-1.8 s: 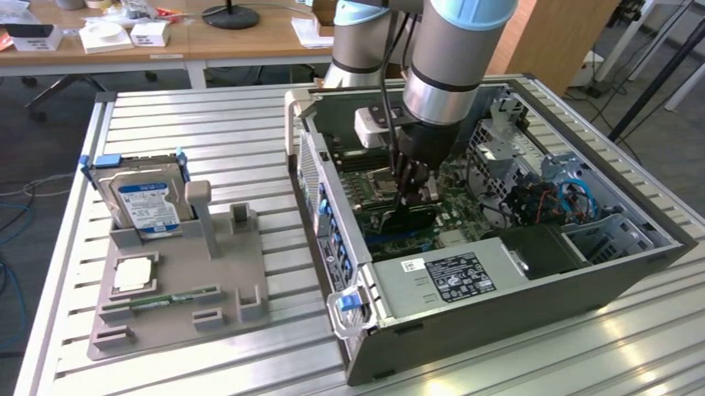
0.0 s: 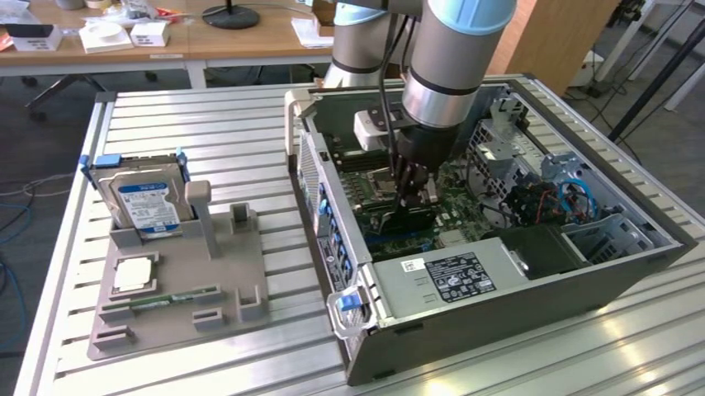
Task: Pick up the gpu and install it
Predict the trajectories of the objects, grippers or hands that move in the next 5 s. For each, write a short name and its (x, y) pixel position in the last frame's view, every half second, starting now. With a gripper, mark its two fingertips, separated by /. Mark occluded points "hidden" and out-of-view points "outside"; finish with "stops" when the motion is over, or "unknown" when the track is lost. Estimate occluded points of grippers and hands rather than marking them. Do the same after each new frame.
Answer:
gripper: (409, 212)/(409, 212) (409, 212)/(409, 212) (408, 213)/(408, 213) (408, 213)/(408, 214) (408, 214)/(408, 214) (408, 214)/(408, 214) (409, 210)/(409, 210) (412, 202)/(412, 202) (414, 193)/(414, 193) (416, 187)/(416, 187) (418, 180)/(418, 180)

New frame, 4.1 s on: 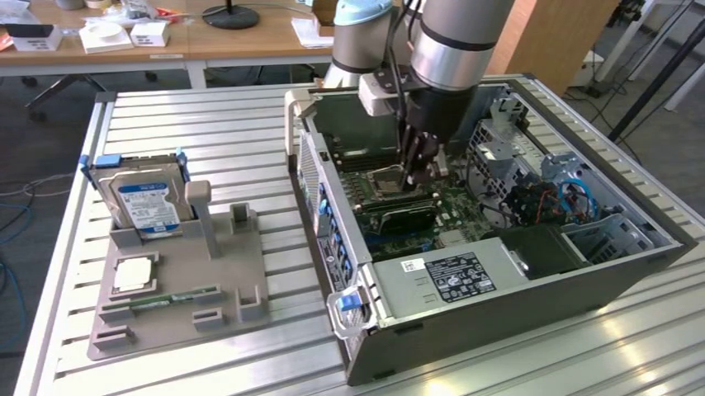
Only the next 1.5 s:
gripper: (415, 192)/(415, 192) (417, 185)/(417, 185) (419, 178)/(419, 178) (421, 171)/(421, 171)

